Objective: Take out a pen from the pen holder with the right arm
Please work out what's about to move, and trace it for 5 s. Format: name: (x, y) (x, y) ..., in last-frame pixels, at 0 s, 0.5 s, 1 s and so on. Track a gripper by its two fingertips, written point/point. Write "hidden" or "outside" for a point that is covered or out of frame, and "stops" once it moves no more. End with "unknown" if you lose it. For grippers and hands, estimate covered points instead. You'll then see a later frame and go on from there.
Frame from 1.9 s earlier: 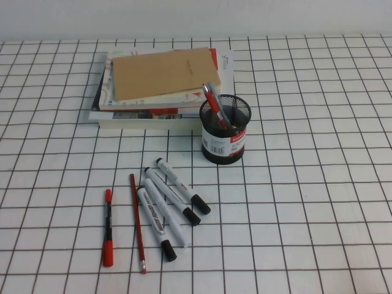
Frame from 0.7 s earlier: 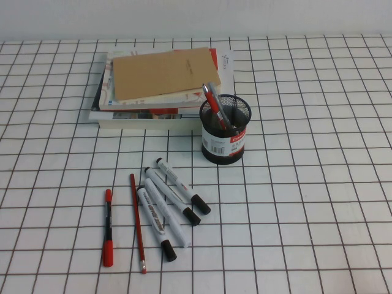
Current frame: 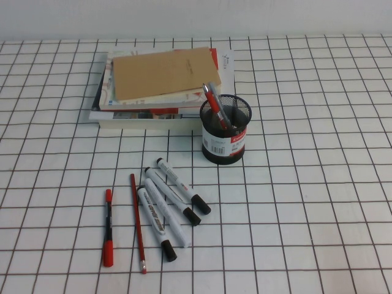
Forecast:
black robot gripper: outside outside (337, 171)/(337, 153) (232, 153)/(230, 127) (192, 142)/(195, 116) (192, 141)/(201, 113) (191, 138)/(202, 110) (187, 130)/(198, 102) (184, 134)/(195, 105) (183, 132)/(194, 103) (183, 128)/(195, 100)

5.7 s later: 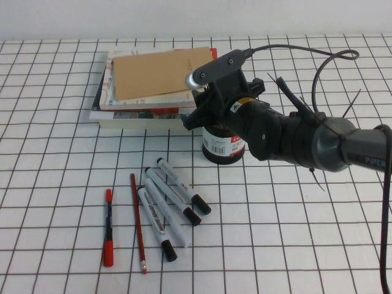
red retractable pen: (219, 116) (219, 116) (219, 116) (219, 114) (220, 98) (215, 121) (205, 177) (204, 192) (207, 194) (210, 195) (218, 187)
black robot gripper: (184, 123)/(197, 95) (186, 122)/(199, 94) (187, 121)/(200, 93) (186, 119)/(201, 91) (186, 93)/(201, 64) (177, 97)/(190, 80) (162, 133)/(174, 136) (160, 156)/(171, 157) (160, 166)/(173, 159) (161, 169)/(175, 157) (159, 166)/(172, 149)

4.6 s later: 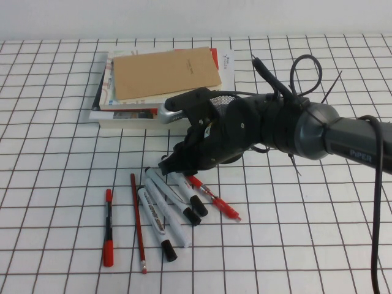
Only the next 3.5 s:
black robot gripper: (161, 170)/(175, 156) (157, 162)/(170, 144) (198, 172)/(197, 143) (279, 235)/(262, 188) (301, 277)/(285, 227) outside outside outside

